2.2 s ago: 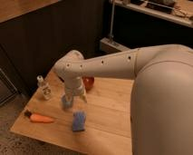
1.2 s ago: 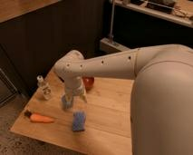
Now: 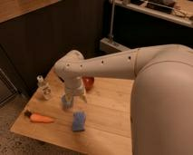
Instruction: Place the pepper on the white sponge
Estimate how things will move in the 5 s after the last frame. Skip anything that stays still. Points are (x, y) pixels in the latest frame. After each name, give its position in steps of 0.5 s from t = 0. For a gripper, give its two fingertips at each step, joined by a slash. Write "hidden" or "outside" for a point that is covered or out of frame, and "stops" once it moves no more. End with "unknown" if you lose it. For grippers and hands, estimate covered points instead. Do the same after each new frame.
robot's right gripper: (67, 103)/(86, 101) (67, 103)/(86, 101) (67, 103)/(86, 101) (61, 107)/(80, 103) (44, 120)/(63, 110) (24, 135)/(42, 119) (18, 133)/(35, 115) (18, 132)/(35, 115) (15, 134)/(32, 116) (20, 129)/(36, 110) (27, 121)/(40, 104)

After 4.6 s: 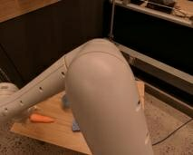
orange toy carrot: (39, 118) (39, 118) (39, 118) (39, 118) (39, 118) (39, 118) (39, 118) (40, 118) (42, 114) (48, 116) (55, 119)
robot's right gripper: (20, 128)/(36, 109) (30, 119)/(42, 102) (31, 118)/(41, 101) (26, 121)/(34, 104) (26, 123)/(34, 106) (27, 127)/(35, 110) (29, 128)/(35, 113) (32, 121)/(33, 119) (36, 115)/(36, 114) (43, 115)/(43, 114) (49, 116)/(50, 114)

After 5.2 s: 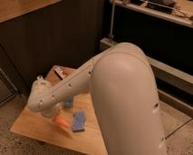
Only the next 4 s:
orange toy carrot: (58, 120) (66, 122) (70, 122) (74, 123) (78, 123) (79, 123) (80, 122) (80, 121) (80, 120)
robot's right gripper: (53, 117)/(54, 115) (60, 118)/(61, 117) (65, 118)/(65, 116) (69, 117)/(70, 116) (72, 118)/(73, 117) (71, 120)/(78, 113) (67, 123)/(82, 108) (67, 124)/(82, 108) (65, 121)/(80, 105)

